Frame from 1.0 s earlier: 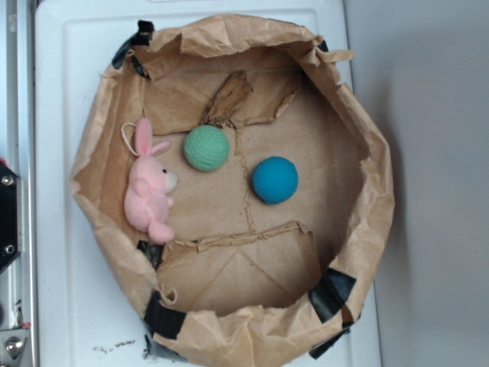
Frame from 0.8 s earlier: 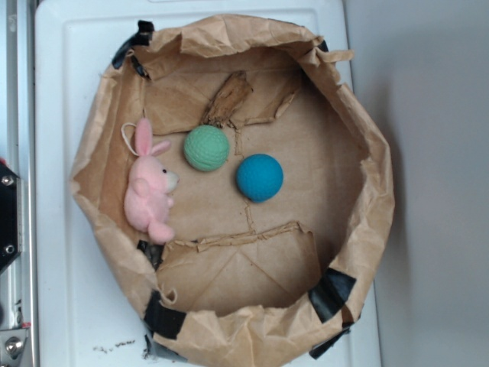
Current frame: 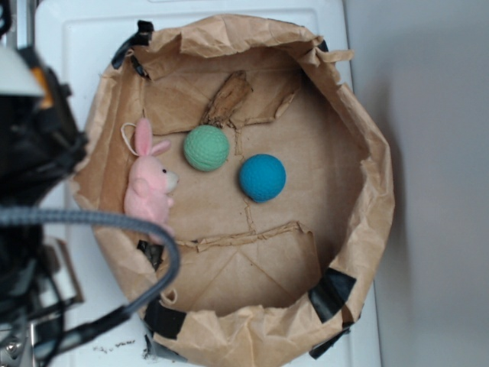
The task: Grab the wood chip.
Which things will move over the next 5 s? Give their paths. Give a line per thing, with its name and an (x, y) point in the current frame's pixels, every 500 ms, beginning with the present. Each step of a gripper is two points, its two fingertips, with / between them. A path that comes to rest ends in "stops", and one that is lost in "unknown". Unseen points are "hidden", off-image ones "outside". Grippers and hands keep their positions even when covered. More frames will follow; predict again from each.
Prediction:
black robot gripper: (47, 195)/(70, 279) (69, 205)/(103, 275) (73, 206)/(109, 274) (111, 203)/(153, 265) (165, 196)/(211, 245) (180, 175)/(223, 218) (177, 149)/(222, 192) (176, 129)/(222, 171) (185, 131)/(229, 172) (195, 129)/(238, 170) (208, 125)/(248, 164)

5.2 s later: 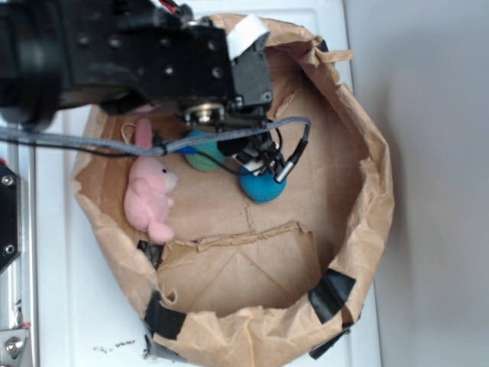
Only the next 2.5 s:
brown wood chip: hidden hidden hidden (248, 109) (243, 120) (242, 116)
green ball: (206, 148) (206, 148) (206, 148) (215, 148) (208, 164) (199, 157)
black robot gripper: (212, 124)/(252, 162) (204, 110)/(246, 146) (209, 101)/(248, 133) (250, 96)/(286, 129) (240, 94)/(279, 126) (230, 78)/(279, 115)

